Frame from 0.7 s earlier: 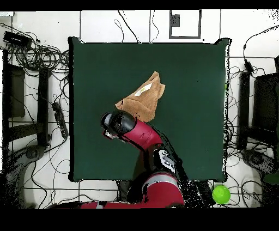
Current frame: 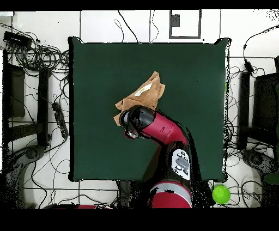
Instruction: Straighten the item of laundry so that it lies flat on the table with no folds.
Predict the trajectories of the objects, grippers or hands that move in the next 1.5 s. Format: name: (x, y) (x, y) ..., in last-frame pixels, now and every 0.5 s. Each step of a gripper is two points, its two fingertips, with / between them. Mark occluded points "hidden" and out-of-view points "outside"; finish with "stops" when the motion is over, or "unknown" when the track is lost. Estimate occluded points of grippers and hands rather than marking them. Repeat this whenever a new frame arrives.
gripper: (137, 128)/(133, 136) (145, 125)/(140, 133) (150, 115)/(146, 122) (156, 106)/(150, 113)

